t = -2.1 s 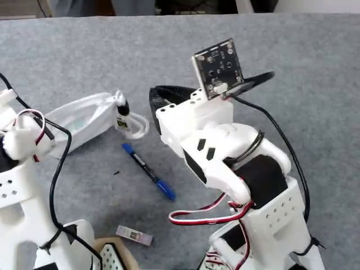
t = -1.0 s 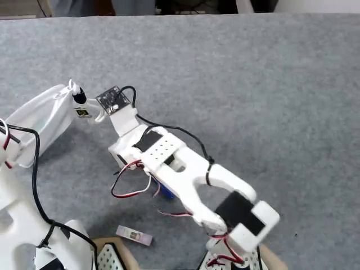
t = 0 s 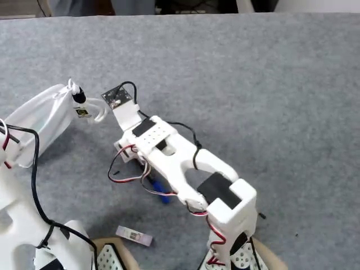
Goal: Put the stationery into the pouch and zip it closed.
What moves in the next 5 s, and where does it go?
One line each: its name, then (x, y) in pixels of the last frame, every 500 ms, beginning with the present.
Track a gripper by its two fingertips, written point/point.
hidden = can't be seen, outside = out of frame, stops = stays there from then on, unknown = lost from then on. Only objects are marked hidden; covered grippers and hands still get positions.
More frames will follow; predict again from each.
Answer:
white mesh zipper pouch: (39, 125) (39, 125) (69, 124) (97, 123) (100, 125) (101, 128) (102, 134) (99, 127) (96, 126) (84, 124) (68, 126)
blue and black marker: (148, 174) (147, 134) (118, 98) (110, 60) (104, 69) (105, 84) (109, 101) (104, 117) (91, 135) (82, 134) hidden
left gripper: (19, 148)/(22, 152) (19, 148)/(22, 152) (44, 143)/(47, 147) (67, 137)/(71, 140) (70, 138)/(73, 141) (70, 138)/(74, 142) (69, 139)/(72, 143) (68, 139)/(71, 142) (66, 139)/(69, 143) (55, 140)/(58, 144) (42, 144)/(46, 147)
right gripper: (136, 159)/(142, 155) (127, 105)/(135, 101) (102, 59)/(112, 54) (103, 13)/(117, 8) (97, 28)/(108, 23) (101, 43)/(111, 40) (110, 64)/(120, 61) (109, 98)/(120, 91) (111, 136)/(123, 123) (137, 176)/(149, 166) (140, 210)/(151, 198)

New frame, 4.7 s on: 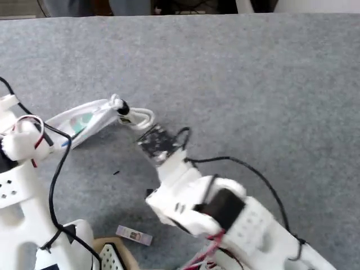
white mesh zipper pouch: (79, 124) (61, 127) (43, 131) (31, 133) (31, 133) (31, 133) (37, 130) (70, 118) (112, 127) (114, 136) (113, 135)
blue and black marker: (78, 134) hidden hidden hidden hidden hidden hidden (67, 127) (110, 135) (110, 143) (108, 142)
lilac eraser: (134, 236) hidden hidden hidden hidden hidden hidden (147, 139) (163, 102) (135, 81) (117, 98)
left gripper: (51, 141)/(54, 144) (37, 146)/(40, 150) (20, 152)/(23, 155) (7, 155)/(10, 159) (7, 155)/(10, 159) (7, 155)/(10, 159) (11, 152)/(15, 155) (40, 137)/(43, 140) (78, 139)/(81, 143) (77, 145)/(80, 149) (74, 145)/(78, 148)
right gripper: (147, 192)/(159, 183) (135, 222)/(145, 209) (129, 240)/(138, 226) (132, 240)/(137, 230) (132, 223)/(138, 215) (131, 206)/(139, 200) (131, 185)/(142, 179) (139, 145)/(156, 138) (152, 103)/(171, 101) (123, 84)/(143, 80) (106, 102)/(126, 97)

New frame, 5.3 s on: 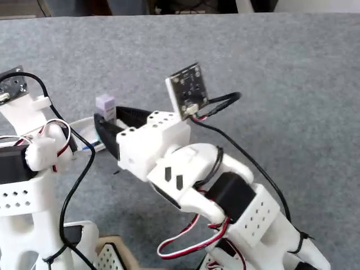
white mesh zipper pouch: (111, 132) (111, 133) (111, 132) (111, 132) (108, 131) (104, 129) (134, 150) (155, 179) (142, 166) (139, 161) (138, 157)
blue and black marker: (107, 140) (107, 141) (107, 140) (107, 140) hidden hidden (128, 147) hidden (140, 163) stops
lilac eraser: (106, 110) (102, 113) (101, 113) (106, 114) hidden hidden (112, 147) hidden (122, 159) stops
left gripper: (74, 145)/(78, 148) (73, 144)/(76, 147) (73, 144)/(76, 147) (73, 144)/(76, 147) (72, 144)/(76, 147) (71, 143)/(75, 146) (97, 150)/(100, 153) (116, 164)/(119, 168) (105, 155)/(107, 159) (103, 151)/(106, 155) (105, 148)/(107, 152)
right gripper: (96, 115)/(116, 109) (92, 118)/(111, 110) (92, 118)/(109, 106) (96, 119)/(115, 107) (106, 129)/(127, 119) (119, 143)/(141, 136) (184, 126)/(190, 124) (214, 145)/(220, 142) (208, 169)/(214, 167) (196, 182)/(204, 178) (183, 193)/(193, 187)

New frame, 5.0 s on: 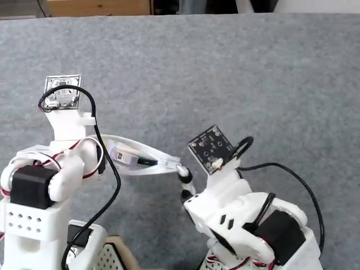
white mesh zipper pouch: (138, 157) (138, 157) (138, 157) (139, 156) (140, 155) (141, 155) (146, 151) (152, 147) (161, 145) (172, 147) (184, 140)
blue and black marker: (139, 161) (139, 161) (139, 161) (140, 160) (142, 160) (142, 160) hidden hidden hidden (186, 167) (191, 164)
left gripper: (105, 148)/(107, 152) (105, 148)/(107, 152) (105, 148)/(107, 152) (105, 147)/(109, 151) (106, 146)/(110, 149) (89, 145)/(133, 149) (82, 141)/(139, 145) (80, 136)/(138, 140) (79, 133)/(139, 137) (91, 141)/(147, 146) (104, 146)/(159, 156)
right gripper: (183, 193)/(193, 187) (172, 192)/(183, 179) (169, 190)/(180, 178) (175, 178)/(185, 168) (183, 164)/(192, 156) (186, 161)/(193, 154) (190, 151)/(198, 144) (196, 138)/(204, 132) (202, 128)/(210, 122) (212, 122)/(221, 115) (219, 116)/(227, 110)

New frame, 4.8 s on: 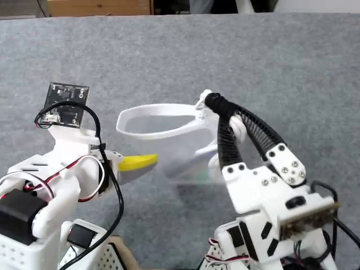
white mesh zipper pouch: (175, 143) (196, 135) (184, 159) (185, 163) (194, 153) (200, 142) (179, 137) (195, 129) (194, 130) (187, 151) (187, 154)
blue and black marker: (191, 164) hidden hidden hidden hidden hidden (177, 144) hidden hidden hidden hidden
left gripper: (103, 146)/(157, 156) (105, 146)/(160, 156) (105, 145)/(161, 157) (104, 145)/(159, 156) (101, 144)/(157, 154) (98, 143)/(155, 154) (91, 138)/(150, 156) (90, 140)/(150, 158) (98, 149)/(153, 164) (107, 158)/(156, 170) (110, 161)/(158, 176)
right gripper: (222, 113)/(231, 106) (214, 120)/(222, 115) (192, 154)/(201, 148) (197, 154)/(207, 148) (219, 132)/(230, 126) (237, 109)/(248, 103) (237, 93)/(246, 85) (245, 90)/(255, 82) (212, 114)/(221, 109) (185, 158)/(195, 154) (184, 158)/(194, 154)

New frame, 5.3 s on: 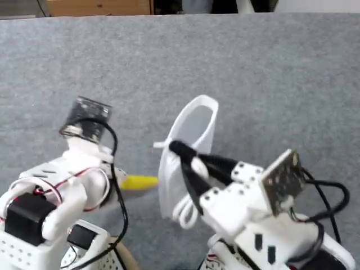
white mesh zipper pouch: (187, 155) (185, 150) (184, 147) (189, 150) (188, 149) (184, 144) (179, 140) (167, 142) (150, 147) (133, 145) (137, 131)
left gripper: (111, 163)/(159, 181) (111, 153)/(164, 178) (118, 145)/(173, 175) (150, 143)/(194, 174) (160, 136)/(197, 166) (166, 134)/(189, 153) (173, 131)/(182, 140) (162, 137)/(166, 141) (141, 147)/(144, 151) (124, 148)/(128, 152) (126, 135)/(130, 140)
right gripper: (183, 158)/(193, 154) (186, 145)/(196, 140) (189, 135)/(199, 130) (194, 139)/(204, 134) (195, 140)/(205, 135) (196, 134)/(206, 129) (197, 129)/(207, 124) (205, 128)/(216, 122) (215, 130)/(231, 123) (235, 121)/(242, 120) (191, 163)/(200, 157)

